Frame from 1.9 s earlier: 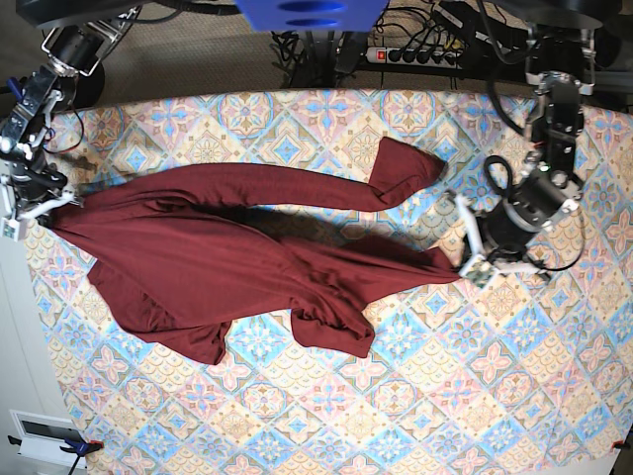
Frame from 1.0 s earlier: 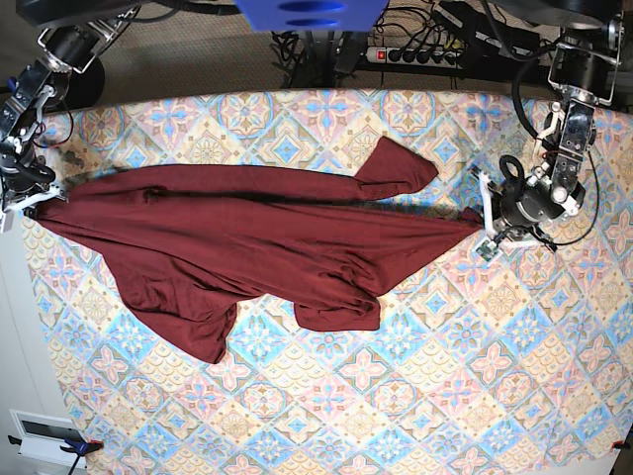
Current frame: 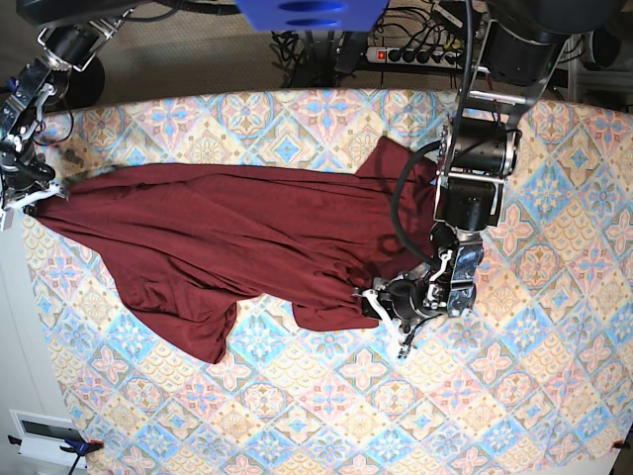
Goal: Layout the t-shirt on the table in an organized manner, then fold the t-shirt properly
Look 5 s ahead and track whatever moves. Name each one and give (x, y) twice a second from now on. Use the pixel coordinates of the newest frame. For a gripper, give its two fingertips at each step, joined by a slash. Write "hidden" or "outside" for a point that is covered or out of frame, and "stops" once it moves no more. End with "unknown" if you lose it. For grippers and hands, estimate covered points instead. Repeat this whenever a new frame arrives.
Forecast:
dark red long-sleeved t-shirt: (252, 239) (278, 248) (320, 262) (352, 272) (354, 273) (356, 273) (356, 273) (356, 274) (356, 276) (377, 264) (388, 257)
robot's left gripper: (379, 314)/(363, 310) (347, 316)/(346, 316) (483, 385)/(483, 385) (567, 380)/(567, 380) (578, 332)/(577, 332) (583, 315)/(563, 319) (522, 247)/(499, 241) (478, 193)/(456, 186) (509, 230)/(508, 230) (585, 218)/(583, 217) (587, 200)/(575, 194)
robot's right gripper: (38, 206)/(38, 206) (38, 206)/(38, 206) (42, 209)/(42, 209) (38, 209)/(38, 209) (143, 211)/(143, 211) (229, 167)/(218, 177) (252, 174)/(242, 185) (267, 162)/(257, 175) (267, 162)/(257, 174) (282, 149)/(274, 162) (297, 171)/(289, 185)

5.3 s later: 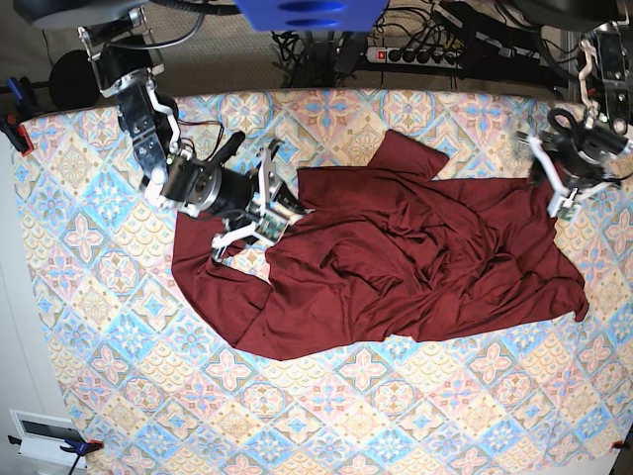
dark red long-sleeved t-shirt: (388, 257) (388, 257) (388, 257) (392, 257) (396, 257) (400, 258) (401, 257) (401, 257) (401, 257) (401, 255) (373, 248)
robot's left gripper: (550, 196)/(530, 186) (451, 165)/(432, 153) (426, 161)/(406, 149) (413, 156)/(411, 155) (519, 142)/(518, 141) (627, 155)/(624, 154) outside outside outside outside (580, 147)/(577, 147)
robot's right gripper: (294, 209)/(286, 223) (289, 206)/(280, 219) (288, 205)/(279, 218) (287, 206)/(279, 219) (288, 205)/(279, 218) (314, 218)/(306, 231) (343, 231)/(330, 254) (334, 254)/(319, 275) (323, 243)/(314, 255) (258, 250)/(257, 250) (127, 274)/(126, 275)

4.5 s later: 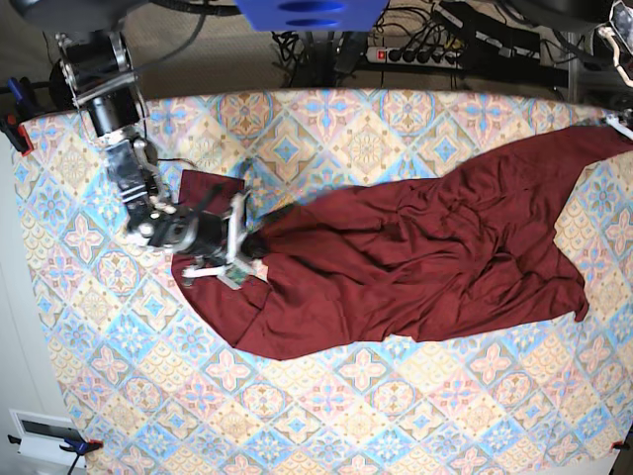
dark red long-sleeved t-shirt: (401, 255) (373, 248) (351, 242) (351, 241) (349, 241) (338, 236) (327, 231) (318, 227) (317, 224) (316, 219) (316, 214)
robot's left gripper: outside (580, 147)/(577, 147) (551, 138)/(548, 137) (552, 128)/(550, 128) (551, 129)/(549, 128) (551, 130)/(549, 129) (551, 131)/(549, 130) (583, 149)/(581, 148) (598, 149)/(595, 148) (595, 145)/(588, 141) (587, 169)/(568, 162)
robot's right gripper: (258, 250)/(257, 250) (127, 274)/(126, 275) (146, 260)/(134, 269) (227, 265)/(214, 279) (221, 247)/(204, 265) (197, 274)/(195, 275) (158, 203)/(156, 204) (140, 154)/(139, 155) (144, 120)/(143, 121) (139, 128)/(131, 134) (139, 159)/(131, 165)

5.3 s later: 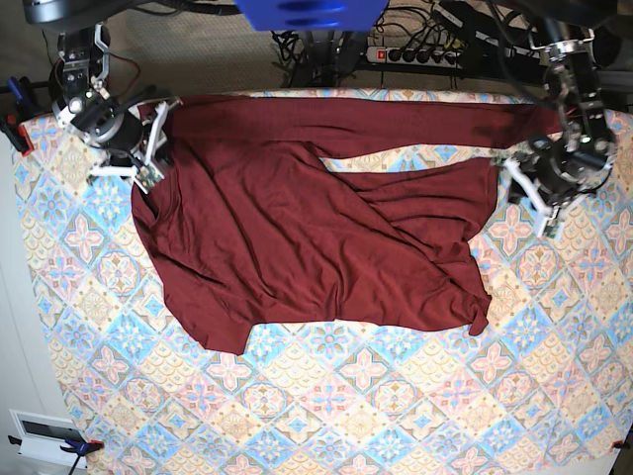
dark red long-sleeved t-shirt: (316, 214) (316, 214) (321, 211) (371, 206) (371, 206) (371, 206) (371, 206) (367, 205) (363, 205) (357, 202) (353, 204)
robot's left gripper: (528, 207)/(509, 201) (488, 202)/(469, 197) (520, 188)/(518, 187) (564, 183)/(562, 183) (560, 176)/(558, 176) (559, 176)/(557, 176) (559, 176)/(557, 176) (556, 166)/(554, 166) (555, 164)/(554, 164) (555, 165)/(554, 164) (560, 191)/(559, 191)
robot's right gripper: (165, 161)/(156, 168) (171, 168)/(162, 175) (176, 168)/(168, 175) (219, 198)/(211, 206) (244, 213)/(230, 227) (254, 186)/(242, 201) (249, 177)/(240, 187) (212, 187)/(212, 187) (173, 195)/(173, 195) (136, 192)/(136, 192) (132, 190)/(126, 192)

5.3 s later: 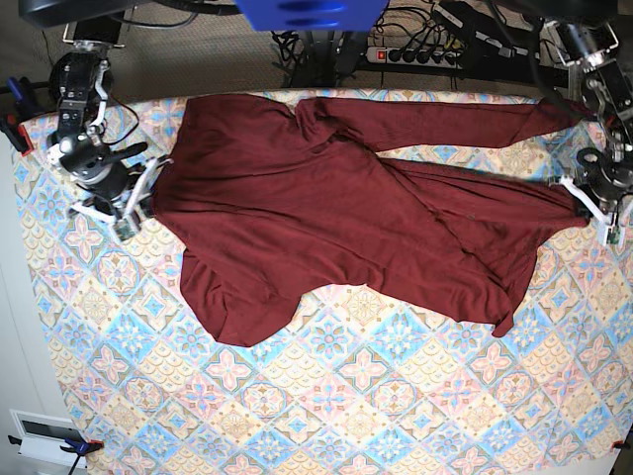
dark red long-sleeved t-shirt: (351, 206) (351, 206) (351, 206) (357, 201) (361, 198) (361, 198) (361, 198) (361, 198) (372, 215) (390, 245) (400, 265)
robot's left gripper: (580, 217)/(576, 216) (578, 248)/(560, 246) (529, 222)/(512, 217) (533, 178)/(525, 174) (575, 189)/(566, 186) (550, 256)/(541, 256) (514, 300)/(492, 303) (494, 304)/(483, 309) (497, 381)/(496, 381) (555, 419)/(554, 420) (557, 456)/(556, 456)
robot's right gripper: (152, 207)/(142, 212) (230, 219)/(221, 227) (230, 204)/(222, 212) (212, 202)/(204, 209) (211, 203)/(203, 209) (212, 203)/(203, 209) (212, 202)/(203, 208) (211, 203)/(202, 209) (211, 203)/(203, 209) (208, 236)/(199, 242) (207, 256)/(197, 263)

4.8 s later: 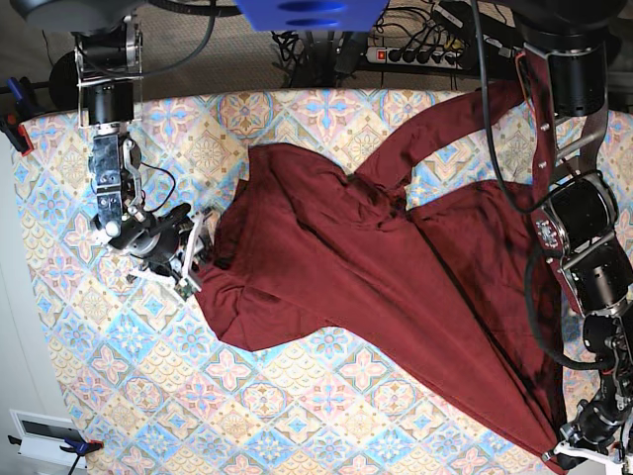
dark red long-sleeved t-shirt: (401, 263) (398, 263) (396, 261) (393, 258) (393, 257) (393, 257) (393, 257) (393, 257) (376, 267) (335, 292) (302, 312)
robot's left gripper: (565, 463)/(564, 464) (555, 435)/(554, 435) (565, 396)/(564, 396) (565, 392)/(563, 392) (561, 384)/(560, 384) (562, 381)/(561, 381) (561, 373)/(560, 373) (566, 372)/(565, 372) (563, 373)/(562, 373) (569, 387)/(568, 388) (561, 434)/(560, 434)
robot's right gripper: (201, 256)/(192, 263) (228, 224)/(214, 235) (238, 230)/(220, 238) (252, 210)/(234, 220) (273, 180)/(255, 189) (275, 157)/(257, 165) (265, 154)/(247, 161) (291, 149)/(277, 155) (230, 190)/(229, 191) (124, 313)/(122, 314) (38, 411)/(36, 411)

